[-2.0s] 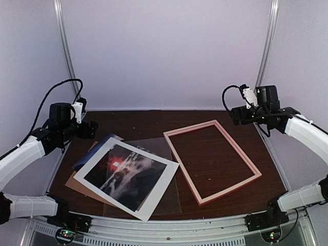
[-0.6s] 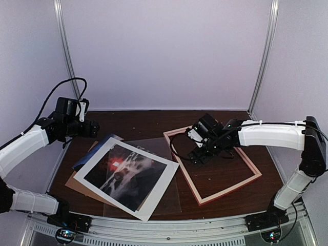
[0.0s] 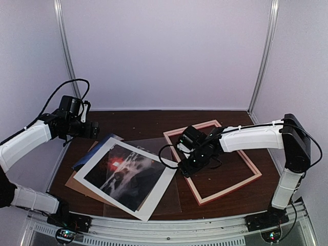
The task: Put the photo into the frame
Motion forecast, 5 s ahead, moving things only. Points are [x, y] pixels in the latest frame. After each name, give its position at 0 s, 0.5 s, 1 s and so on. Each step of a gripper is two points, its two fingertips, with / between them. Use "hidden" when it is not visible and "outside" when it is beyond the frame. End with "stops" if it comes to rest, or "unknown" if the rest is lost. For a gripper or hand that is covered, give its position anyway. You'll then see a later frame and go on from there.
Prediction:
robot's left gripper: [80, 129]/[99, 131] [80, 129]/[99, 131] [80, 129]/[99, 130] [80, 129]/[98, 130] [81, 134]/[99, 134] [87, 154]/[104, 152] [90, 163]/[106, 159] [94, 169]/[109, 165] [99, 175]/[111, 170] [101, 176]/[113, 171] [105, 175]/[116, 169]
robot's right gripper: [181, 174]/[193, 166] [182, 174]/[190, 170] [184, 174]/[187, 173] [182, 173]/[185, 173] [178, 173]/[188, 172] [171, 168]/[185, 164] [165, 182]/[178, 178] [164, 182]/[177, 179] [162, 181]/[175, 179] [161, 179]/[174, 178] [162, 178]/[172, 178]

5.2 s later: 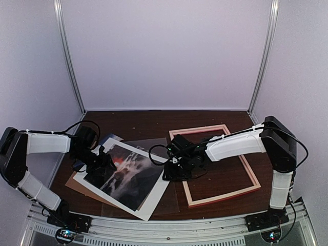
clear plastic sheet: [140, 176] [140, 175] [139, 174] [139, 174] [143, 167] [153, 153] [161, 149] [168, 146] [167, 132] [168, 141] [170, 137]
landscape photo: [122, 169] [122, 169] [122, 169] [122, 169] [123, 164] [124, 154] stops
robot's left gripper: [105, 175]/[116, 169] [105, 175]/[116, 169] [106, 174]/[117, 168] [107, 173]/[118, 168] [107, 173]/[118, 167] [106, 164]/[119, 158] [110, 155]/[122, 148] [116, 149]/[126, 143] [132, 150]/[138, 142] [140, 146]/[142, 136] [145, 143]/[147, 133]
robot's right gripper: [163, 179]/[172, 180] [164, 180]/[172, 181] [163, 178]/[168, 179] [159, 173]/[164, 175] [162, 172]/[163, 172] [170, 150]/[171, 151] [175, 140]/[175, 140] [175, 125]/[175, 125] [176, 118]/[176, 118] [177, 118]/[177, 118] [178, 120]/[178, 120]

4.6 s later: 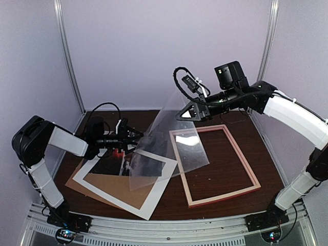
clear plastic sheet: [168, 142] [171, 136] [173, 131] [174, 136] [175, 140] [173, 140] [168, 135] [166, 135] [167, 134] [169, 137] [163, 132]
robot's left gripper: [141, 146]/[143, 135] [145, 143]/[147, 133] [145, 141]/[146, 132] [144, 140]/[145, 131] [143, 138]/[145, 130] [142, 138]/[144, 130] [143, 136]/[144, 133] [142, 136]/[143, 133] [142, 135]/[143, 132] [142, 133]/[142, 133] [136, 127]/[136, 127]
robot's right gripper: [177, 118]/[177, 118] [178, 121]/[178, 121] [190, 125]/[190, 125] [197, 130]/[197, 130] [201, 133]/[201, 133] [198, 134]/[198, 134] [195, 131]/[195, 131] [195, 134]/[195, 134] [197, 134]/[197, 134] [196, 134]/[196, 134] [196, 133]/[206, 137]

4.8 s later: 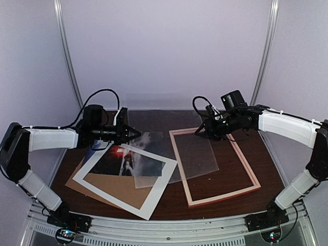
pink wooden picture frame: [211, 162] [211, 162] [211, 162] [211, 162] [203, 167] [198, 169] stops
clear plastic sheet: [170, 138] [148, 122] [126, 106] [111, 103] [108, 99] [115, 100] [139, 111] [180, 130] [210, 141] [215, 153] [205, 164]
robot's left gripper: [140, 134]/[140, 134] [128, 119]/[128, 119] [110, 103]/[110, 103] [101, 101]/[101, 101] [96, 96]/[96, 96] [101, 96]/[101, 96] [122, 100]/[122, 100] [169, 122]/[169, 122] [202, 117]/[202, 117] [190, 147]/[190, 147] [183, 156]/[183, 156]
robot's right gripper: [196, 134]/[201, 136] [199, 141]/[215, 144] [185, 170]/[201, 167] [171, 185]/[187, 179] [157, 189]/[172, 183] [160, 177]/[178, 172] [209, 150]/[226, 151] [235, 150]/[251, 154] [243, 147]/[259, 153] [246, 146]/[262, 152] [247, 146]/[263, 152]

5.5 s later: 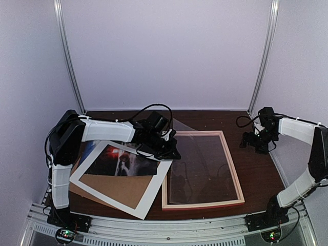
robot's right gripper: [240, 146]/[255, 151] [227, 152]/[242, 155] [225, 154]/[240, 156] [225, 153]/[240, 155] [226, 152]/[241, 154] stops

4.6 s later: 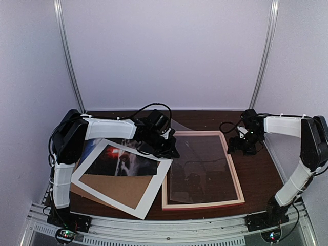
robot's left gripper: [179, 157]/[179, 157] [179, 157]/[179, 157] [179, 157]/[179, 157] [178, 159]/[178, 159] [178, 159]/[178, 159] [178, 159]/[179, 159] [175, 161]/[180, 159] [174, 162]/[180, 160] [176, 163]/[178, 163] [178, 164]/[178, 164] [179, 165]/[179, 165]
robot's right gripper: [228, 152]/[243, 154] [228, 152]/[243, 154] [228, 152]/[243, 154] [228, 152]/[243, 154] [228, 152]/[243, 154] [224, 153]/[239, 154] [218, 151]/[233, 151] [214, 137]/[229, 139] [209, 135]/[224, 137] [203, 135]/[218, 136] [203, 135]/[218, 135]

